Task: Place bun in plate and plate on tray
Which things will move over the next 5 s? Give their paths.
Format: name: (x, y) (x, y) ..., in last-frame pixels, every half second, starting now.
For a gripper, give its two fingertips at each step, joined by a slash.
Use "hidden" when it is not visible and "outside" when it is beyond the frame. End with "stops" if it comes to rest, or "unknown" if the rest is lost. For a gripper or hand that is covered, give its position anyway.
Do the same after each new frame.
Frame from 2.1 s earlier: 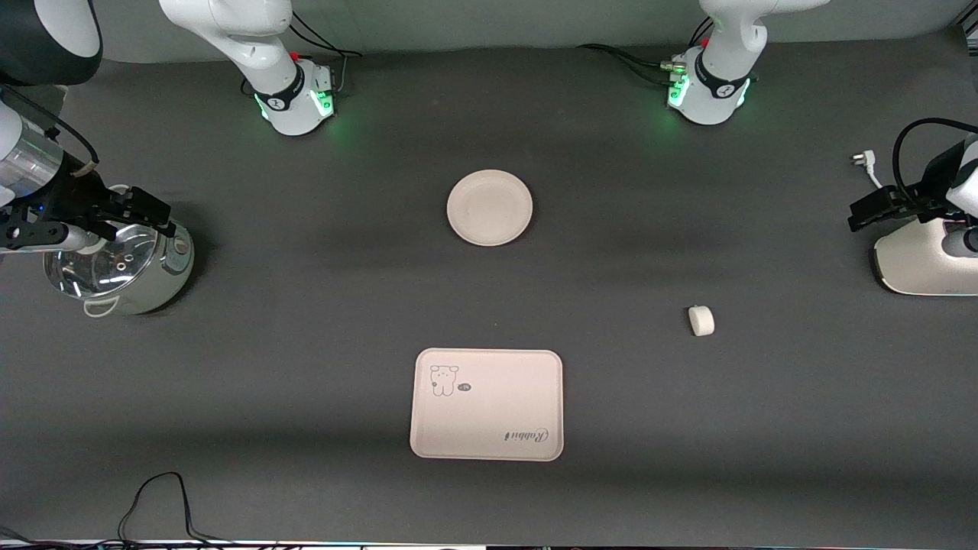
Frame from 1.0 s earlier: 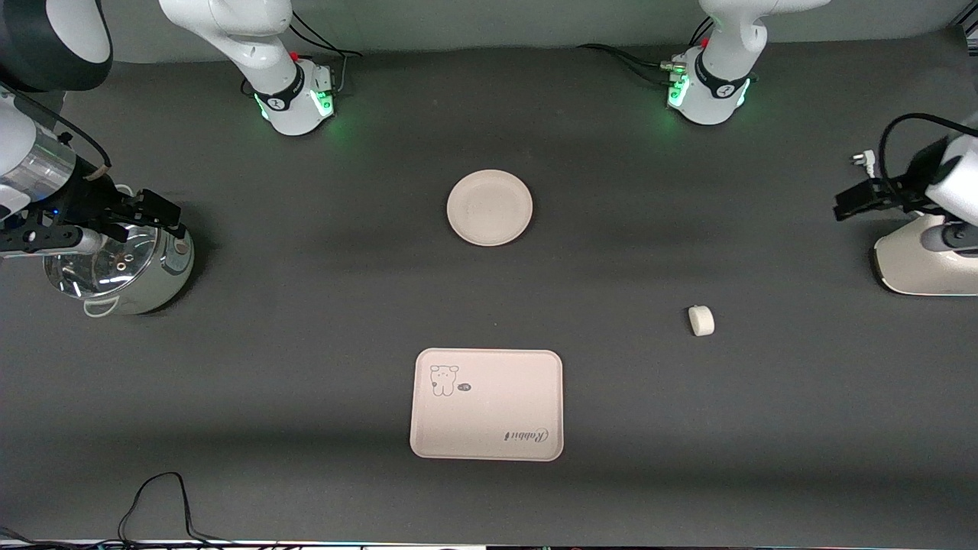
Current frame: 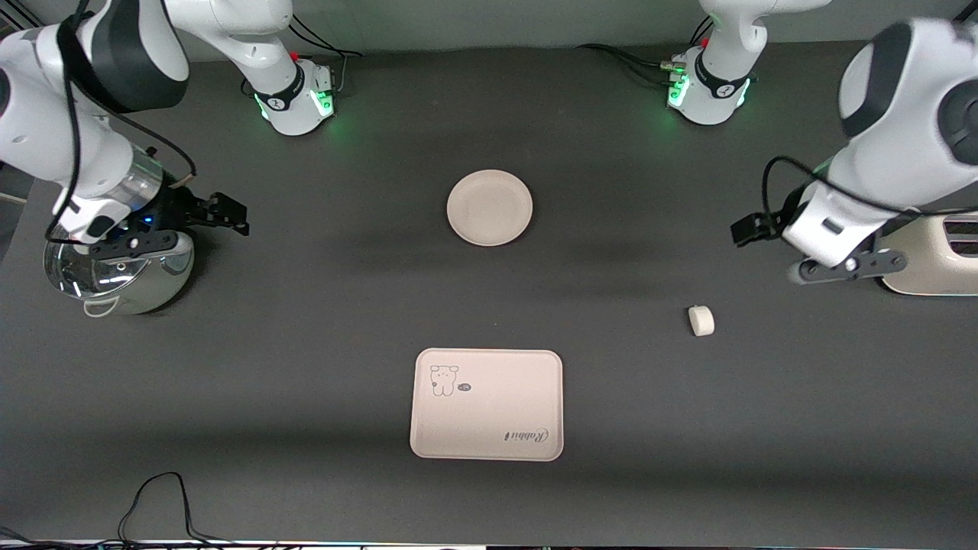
white bun: (701, 321) (701, 321) (701, 321) (701, 321) (701, 321) (702, 306) (687, 248) (619, 179) hidden hidden hidden
robot's left gripper: (740, 241)/(797, 234) (693, 296)/(738, 291) (680, 315)/(721, 313) (680, 317)/(720, 316) (688, 318)/(711, 317) (703, 313)/(708, 313) (688, 231)/(692, 231) (615, 168)/(619, 168) (506, 186)/(510, 186) (494, 198)/(497, 198) (493, 205)/(497, 205)
robot's right gripper: (197, 238)/(245, 231) (222, 226)/(269, 219) (266, 228)/(312, 221) (303, 227)/(347, 221) (330, 221)/(373, 214) (341, 220)/(383, 215) (353, 222)/(393, 217) (356, 223)/(396, 219) (359, 231)/(398, 227) stops

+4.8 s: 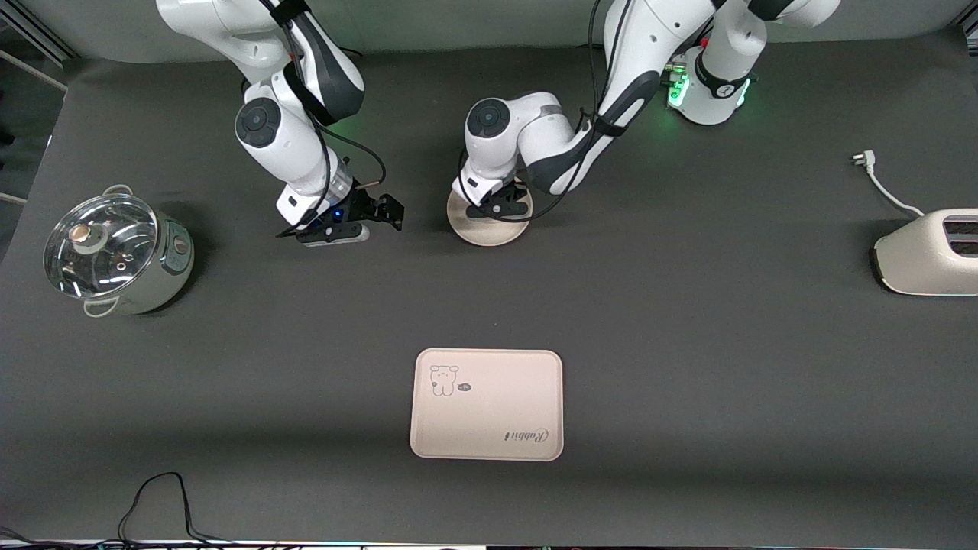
robot's left gripper: (495, 206)/(499, 206) (486, 205)/(501, 204) (474, 205)/(511, 201) (474, 205)/(511, 201) (474, 205)/(511, 201) (498, 232)/(540, 223) (684, 281)/(739, 270) (850, 263)/(917, 252) (860, 245)/(925, 238) (859, 250)/(922, 243) (852, 252)/(914, 247)
robot's right gripper: (359, 231)/(398, 227) (362, 230)/(401, 226) (371, 228)/(409, 224) (371, 229)/(410, 225) (372, 233)/(411, 229) (381, 231)/(419, 227) (419, 225)/(455, 220) (438, 211)/(472, 206) (435, 211)/(469, 207) (446, 214)/(464, 212) (453, 221)/(457, 221)

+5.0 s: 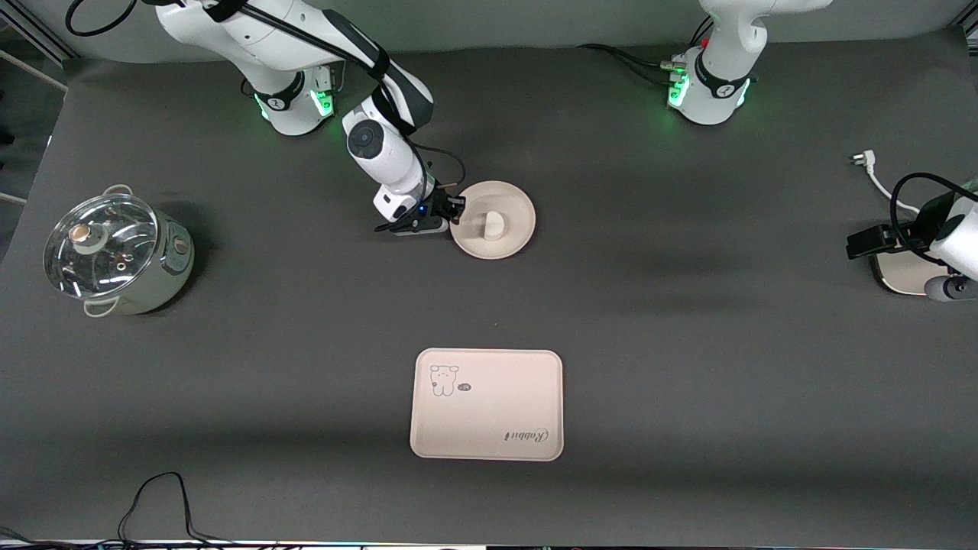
white bun: (494, 226) (495, 246) (495, 285) (461, 375) (442, 427) (445, 437) (451, 434) (463, 433) (479, 427) stops
round beige plate: (492, 220) (493, 239) (495, 277) (461, 369) (442, 420) (447, 430) (451, 426) (463, 427) (479, 422) (485, 418) (486, 417)
robot's right gripper: (453, 222)/(457, 221) (451, 235)/(453, 235) (445, 274)/(448, 274) (411, 362)/(414, 362) (390, 409)/(392, 410) (400, 416)/(402, 417) (406, 413)/(408, 414) (420, 415)/(422, 415) (437, 408)/(439, 408) (422, 407)/(451, 413) (368, 404)/(412, 412)

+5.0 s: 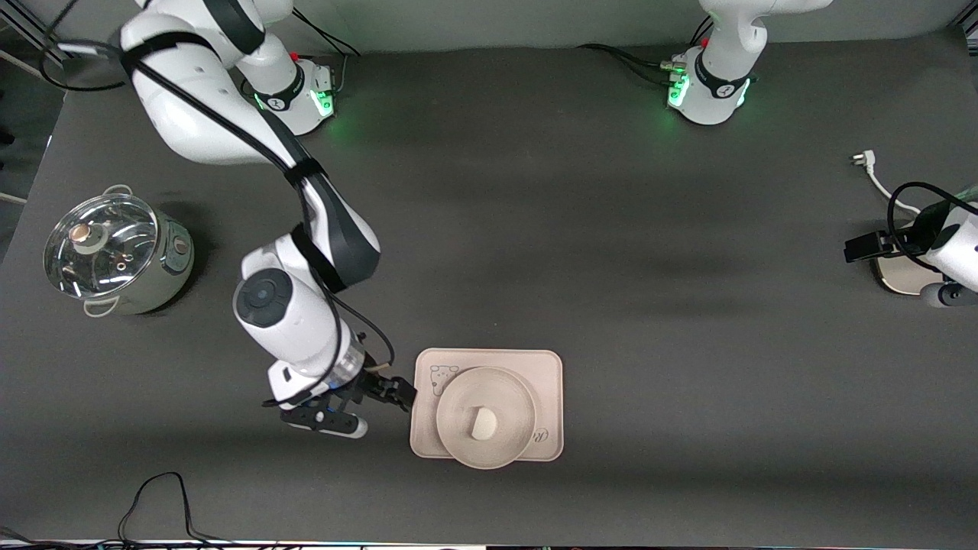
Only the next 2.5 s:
robot's left gripper: (850, 256)/(911, 250) (859, 249)/(923, 242) (876, 222)/(941, 214) (873, 209)/(938, 202) stops
robot's right gripper: (362, 400)/(407, 408) (254, 331)/(308, 331) (136, 242)/(191, 242) (115, 198)/(168, 198) (94, 184)/(147, 183) (93, 174)/(146, 174)

